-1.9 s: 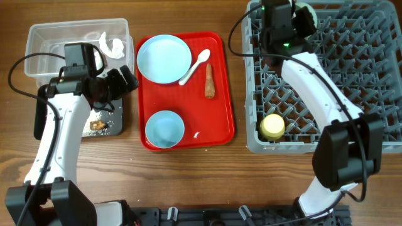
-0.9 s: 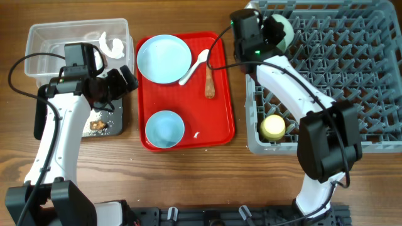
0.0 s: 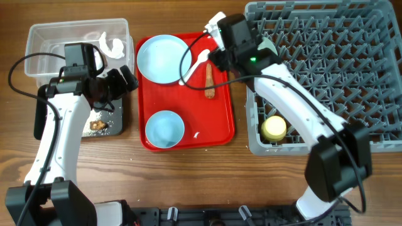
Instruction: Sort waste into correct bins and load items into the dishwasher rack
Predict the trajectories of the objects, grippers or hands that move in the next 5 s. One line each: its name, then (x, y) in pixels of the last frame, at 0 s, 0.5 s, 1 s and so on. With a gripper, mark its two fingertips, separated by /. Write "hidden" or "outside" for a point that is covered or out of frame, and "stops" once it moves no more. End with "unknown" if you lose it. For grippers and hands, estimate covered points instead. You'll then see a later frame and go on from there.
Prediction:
light blue bowl: (165, 129) (165, 129) (168, 128) (174, 125) (186, 117) hidden (300, 77) (297, 78) (293, 80) (293, 79) (291, 77)
robot's right gripper: (212, 55)/(237, 34) (186, 103)/(204, 102) (184, 123)/(193, 124) (188, 126)/(189, 126) (233, 93)/(233, 93) (321, 65)/(322, 65) (308, 69)/(308, 69) (303, 73)/(304, 73) (296, 74)/(296, 74) (299, 70)/(299, 70) (295, 69)/(295, 69)

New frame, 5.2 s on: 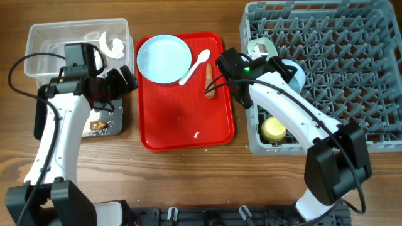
light blue bowl: (290, 78) (285, 82) (275, 94) (270, 99) (269, 99) (269, 99) (269, 99) (269, 99) hidden hidden hidden
robot's right gripper: (294, 70)/(295, 70) (286, 78)/(287, 76) (259, 98)/(276, 73) (237, 76)/(261, 56) (176, 86)/(202, 68) (162, 69)/(190, 57) (171, 39)/(203, 34) (171, 51)/(197, 53) (178, 58)/(194, 62) (186, 60)/(186, 60) (190, 61)/(190, 62)

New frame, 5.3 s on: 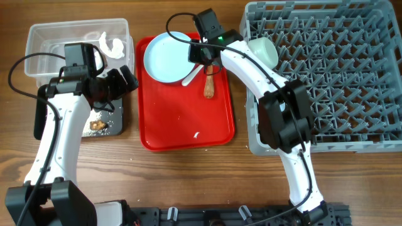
light blue plate: (171, 57) (199, 21) (289, 22) hidden (310, 40) (304, 44) (303, 43) (306, 46) (304, 57) (305, 66) (306, 66)
robot's right gripper: (197, 56)/(197, 56) (237, 13)/(238, 13) (329, 10)/(330, 10) (344, 9)/(344, 9) (333, 12)/(333, 12) (321, 18)/(322, 18) (324, 19)/(324, 19) (331, 24)/(331, 24) (327, 34)/(327, 34) (306, 47)/(338, 27) (259, 26)/(294, 7)

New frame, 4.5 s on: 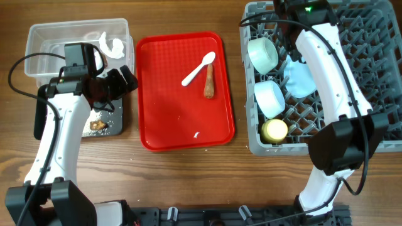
white spoon: (199, 68) (199, 68) (199, 68) (199, 68) (199, 68) (199, 68) (197, 67) (198, 63) (229, 39) (327, 66) (327, 81)
robot's right gripper: (306, 48)/(338, 27) (268, 25)/(303, 7) (193, 24)/(213, 22) (184, 55)/(196, 60) (194, 55)/(206, 61) (197, 62)/(206, 67) (199, 62)/(200, 63) (193, 63)/(193, 63) (227, 28)/(228, 28) (343, 61)/(343, 62) (332, 94)/(333, 95)

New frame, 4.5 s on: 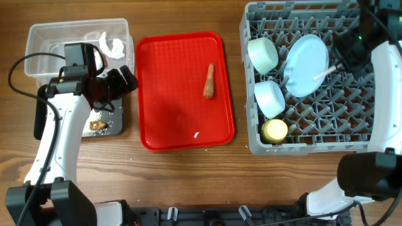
white spoon: (334, 68) (327, 82) (319, 97) (312, 111) stops
carrot: (209, 82) (209, 82) (209, 82) (209, 82) (209, 82) (209, 82) (209, 82) (209, 82) hidden hidden (195, 89)
robot's left gripper: (111, 96)/(137, 81) (111, 96)/(137, 81) (111, 96)/(137, 81) (111, 96)/(137, 81) (111, 96)/(137, 81) (110, 81)/(135, 66) (155, 63)/(182, 59) (194, 64)/(219, 70) (192, 76)/(213, 83) (200, 83)/(209, 87) (194, 89)/(198, 91)
robot's right gripper: (345, 64)/(345, 65) (332, 95)/(332, 96) (325, 92)/(329, 101) (331, 86)/(337, 96) (254, 52)/(287, 65) (253, 70)/(289, 64) (263, 70)/(300, 65) stops

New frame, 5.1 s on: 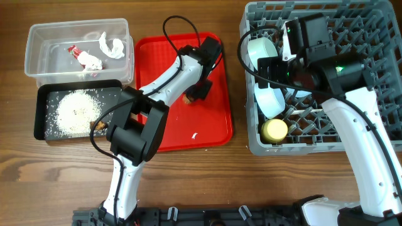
carrot: (195, 89) (131, 95) (66, 101) (64, 115) (71, 122) (72, 126) (73, 131) (68, 131) stops
robot's left gripper: (190, 93)/(194, 95) (141, 84)/(146, 84) (57, 99)/(61, 95) (70, 119)/(73, 114) (73, 128)/(73, 123) (70, 141)/(75, 114) (82, 104)/(106, 83) (142, 81)/(175, 82) stops
robot's right gripper: (262, 71)/(298, 68) (261, 71)/(298, 67) (261, 71)/(298, 67) (261, 71)/(298, 67) (259, 71)/(296, 67) (259, 71)/(296, 67) (259, 71)/(296, 67) (260, 75)/(296, 71) (275, 75)/(317, 68) (275, 71)/(317, 64) (278, 87)/(316, 80)

